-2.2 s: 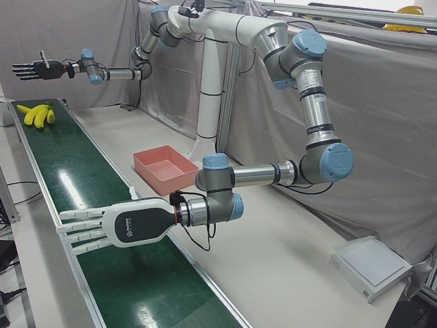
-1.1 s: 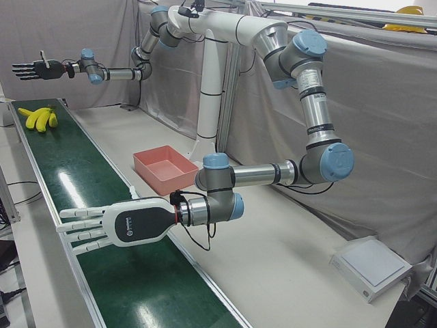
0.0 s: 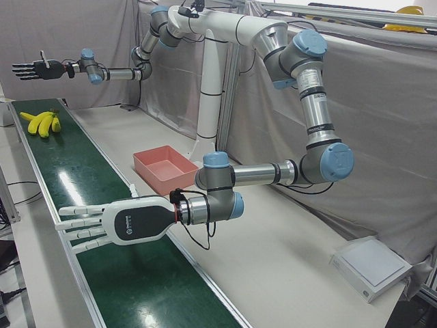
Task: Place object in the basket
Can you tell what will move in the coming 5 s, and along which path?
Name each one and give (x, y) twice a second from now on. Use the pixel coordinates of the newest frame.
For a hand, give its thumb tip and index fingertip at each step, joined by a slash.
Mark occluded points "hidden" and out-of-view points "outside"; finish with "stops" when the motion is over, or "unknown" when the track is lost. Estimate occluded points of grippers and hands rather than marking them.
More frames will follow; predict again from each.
bunch of yellow bananas: (42, 123) (43, 125) (43, 127) (44, 128) (46, 130) (47, 132) (49, 134) (50, 136) (51, 138) (52, 140) (53, 142)
right robot hand: (132, 184)/(59, 211) (133, 184)/(59, 211) (134, 184)/(59, 212) (133, 184)/(59, 210) (132, 183)/(58, 208) (131, 179)/(57, 202) (129, 174)/(55, 195) (128, 169)/(53, 187) (126, 163)/(51, 179) (125, 162)/(50, 178) (123, 160)/(49, 176)

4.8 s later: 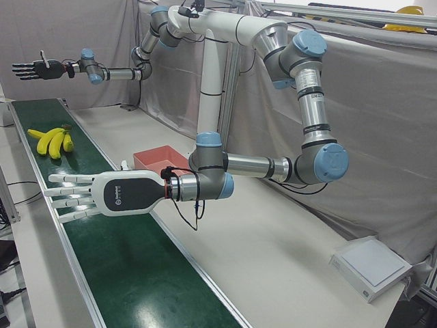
bunch of yellow bananas: (53, 141) (54, 143) (55, 146) (57, 149) (58, 151) (59, 152) (61, 155) (62, 158) (64, 161) (66, 164) (68, 168)
right robot hand: (124, 161)/(49, 178) (122, 159)/(48, 173) (119, 156)/(46, 167) (115, 155)/(43, 162) (118, 160)/(47, 170) (120, 164)/(51, 176) (121, 166)/(53, 178) (121, 168)/(56, 179) (117, 164)/(54, 173) (110, 158)/(51, 166) (107, 155)/(51, 160)

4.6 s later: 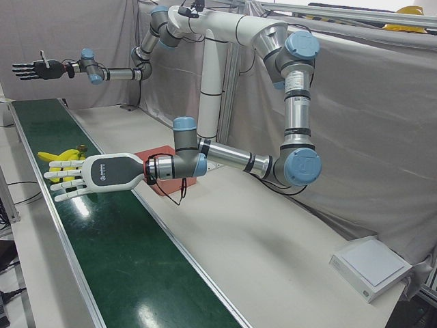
bunch of yellow bananas: (66, 165) (68, 168) (70, 172) (71, 175) (73, 178) (75, 181) (78, 187) (81, 190) (87, 189) (98, 180) (108, 154)
right robot hand: (109, 157)/(50, 164) (106, 155)/(51, 160) (103, 152)/(51, 155) (102, 153)/(53, 154) (102, 156)/(55, 157) (102, 160)/(57, 159) (99, 166)/(59, 164) (97, 172)/(66, 169) (96, 175)/(74, 171) (99, 170)/(80, 166) (108, 145)/(94, 138)

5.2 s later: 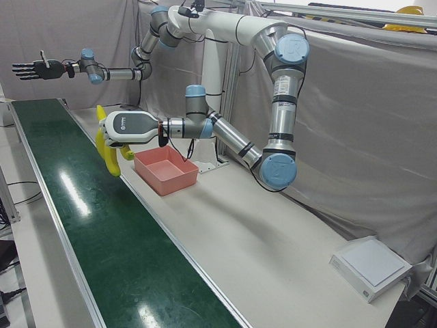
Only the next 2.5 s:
bunch of yellow bananas: (112, 141) (139, 138) (155, 142) (159, 154) (163, 165) (163, 165)
right robot hand: (113, 132)/(100, 124) (140, 131)/(129, 125) (158, 128)/(143, 128) (166, 124)/(142, 134) (175, 120)/(142, 139) (177, 115)/(143, 131)

